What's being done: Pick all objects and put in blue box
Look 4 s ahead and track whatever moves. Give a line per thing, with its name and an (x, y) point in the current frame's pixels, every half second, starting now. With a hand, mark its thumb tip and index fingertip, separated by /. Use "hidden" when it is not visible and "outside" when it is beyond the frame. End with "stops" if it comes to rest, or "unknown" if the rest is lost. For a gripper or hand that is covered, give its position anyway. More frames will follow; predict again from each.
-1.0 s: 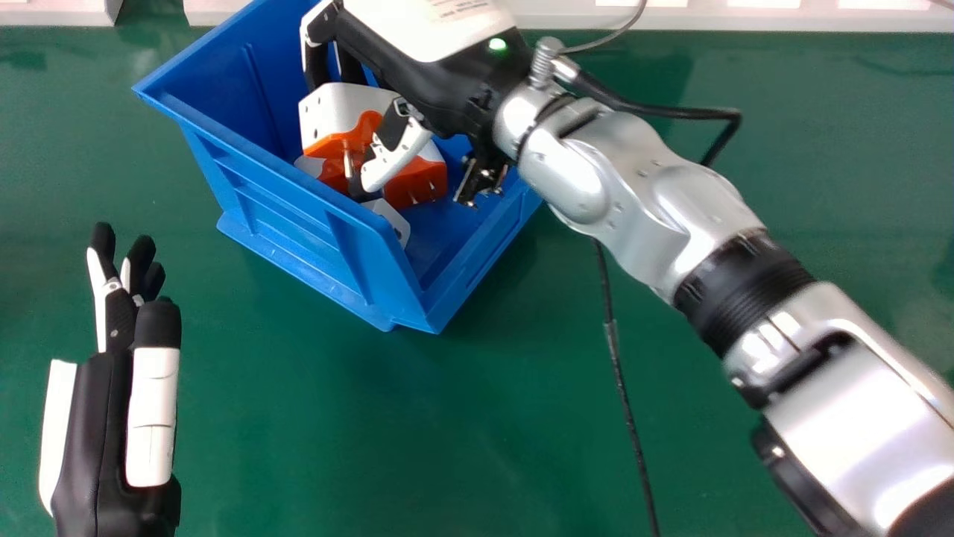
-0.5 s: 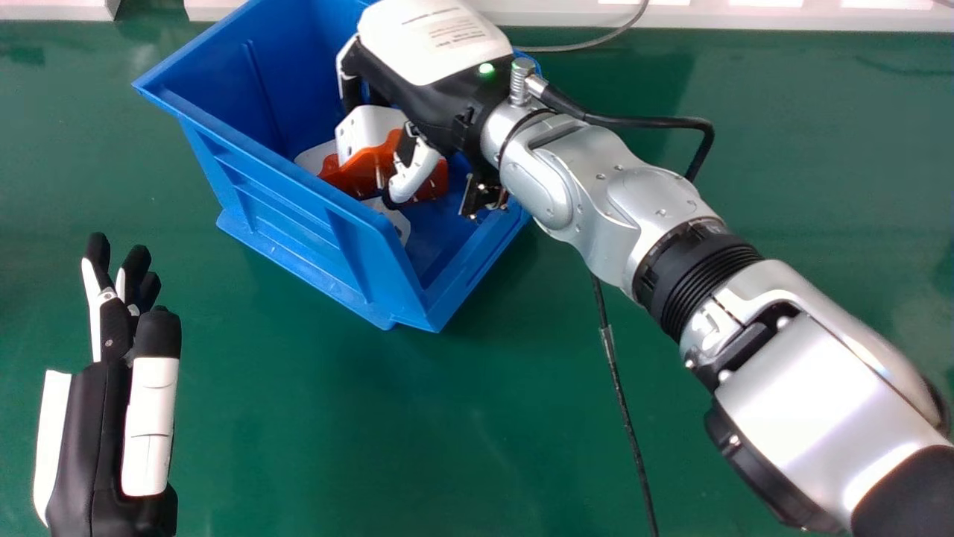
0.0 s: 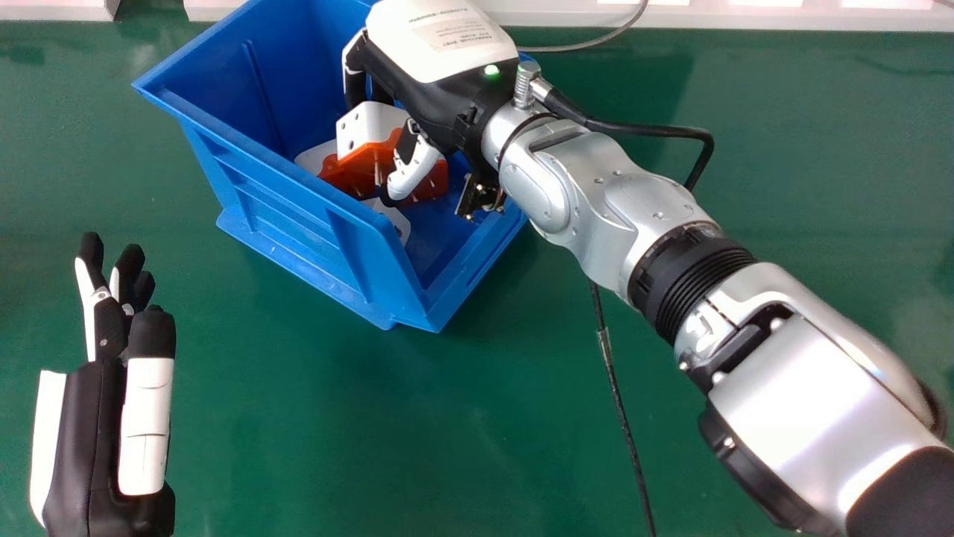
white and orange plug adapter: (373, 149) (406, 200) (426, 230) stops
left robot hand: (153, 313)/(91, 239) (159, 307)/(96, 231) (163, 296)/(100, 220) (164, 280)/(104, 204) (161, 279)/(101, 204) (158, 292)/(98, 212) (148, 284)/(91, 197) (152, 266)/(93, 179) (162, 258)/(100, 173)
right robot hand: (388, 197)/(355, 107) (374, 197)/(340, 52) (386, 190)/(373, 16) (437, 171)/(479, 7) (618, 211)/(700, 75) (765, 252)/(835, 159) (783, 232)/(822, 168) (764, 213)/(792, 156) (751, 210)/(778, 154)

